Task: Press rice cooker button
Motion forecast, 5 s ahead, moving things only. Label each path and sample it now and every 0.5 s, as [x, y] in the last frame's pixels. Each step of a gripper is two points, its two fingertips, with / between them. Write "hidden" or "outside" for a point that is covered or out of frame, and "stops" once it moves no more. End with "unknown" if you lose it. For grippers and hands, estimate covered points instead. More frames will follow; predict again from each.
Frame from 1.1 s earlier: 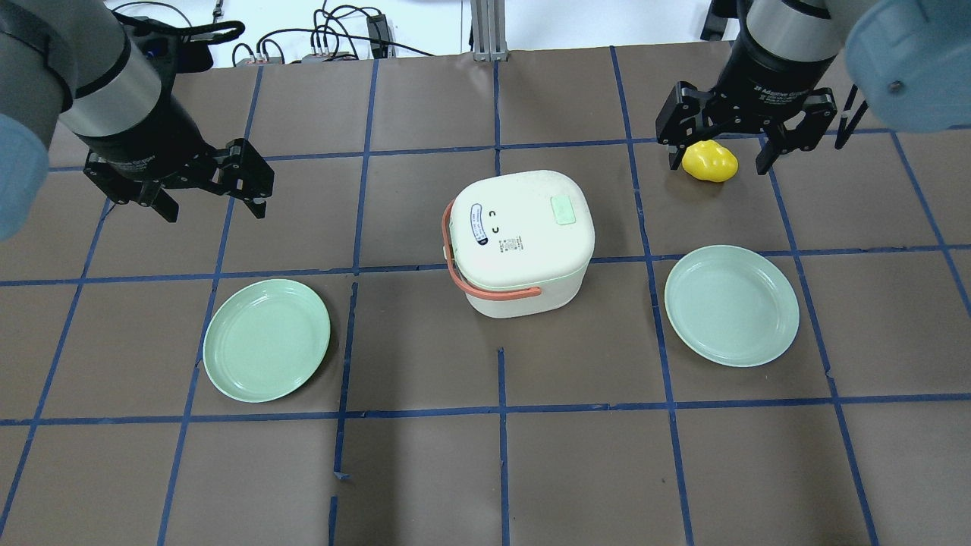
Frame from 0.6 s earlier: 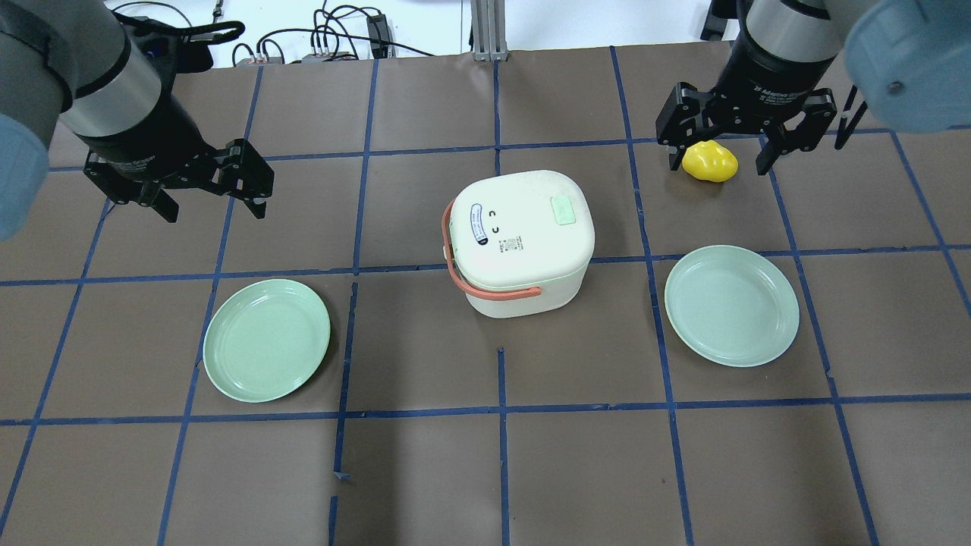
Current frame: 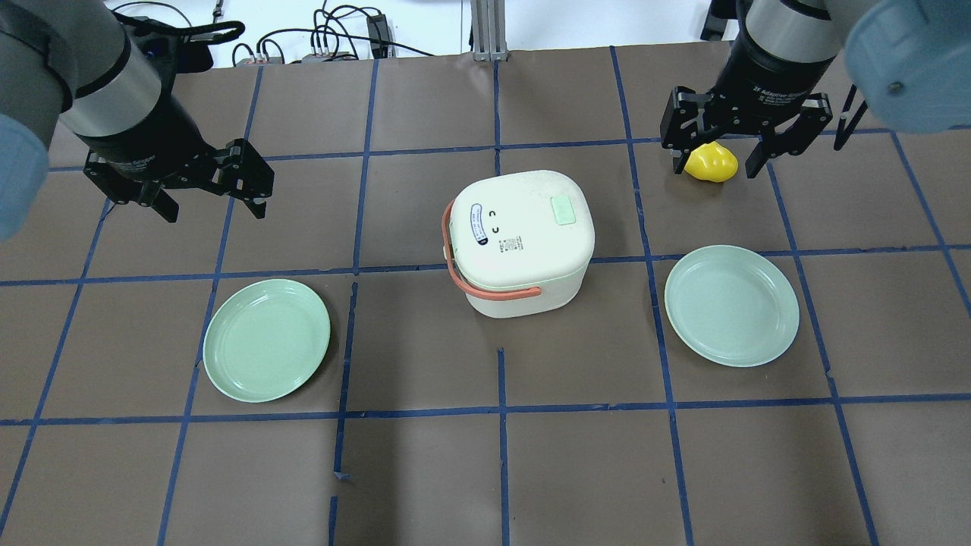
robot's right gripper: [677, 165]/[752, 170] [685, 170]/[710, 172] [623, 178]/[623, 178] [591, 214]/[591, 214] [584, 217]/[584, 217] [579, 204]/[579, 204] [572, 199]/[572, 199] [562, 198]/[562, 198] stops

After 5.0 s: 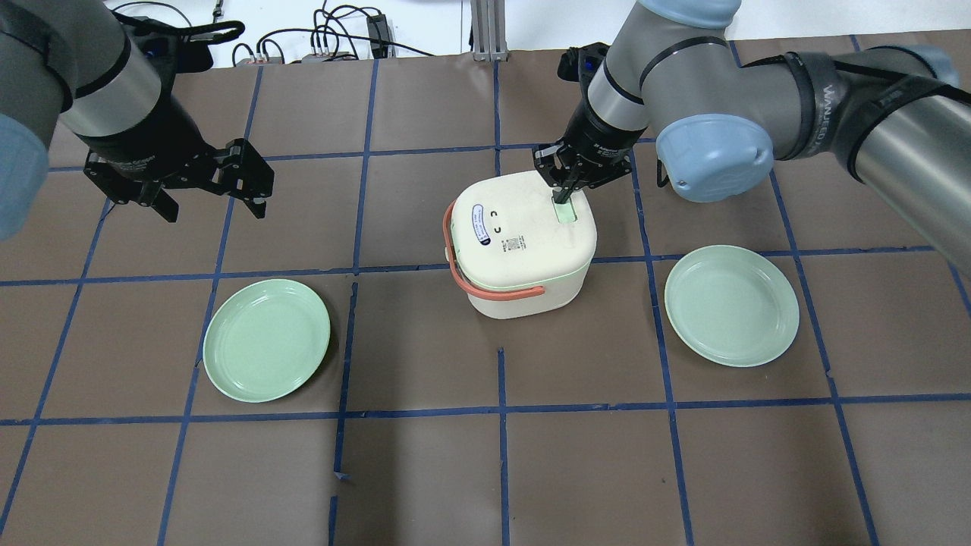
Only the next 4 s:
robot's right gripper: [560, 197]/[560, 197] [563, 191]/[564, 191] [570, 182]/[582, 183] [623, 144]/[690, 148] [676, 130]/[758, 135] [680, 175]/[763, 177] [680, 189]/[763, 191] [676, 186]/[759, 188] [675, 164]/[756, 165]

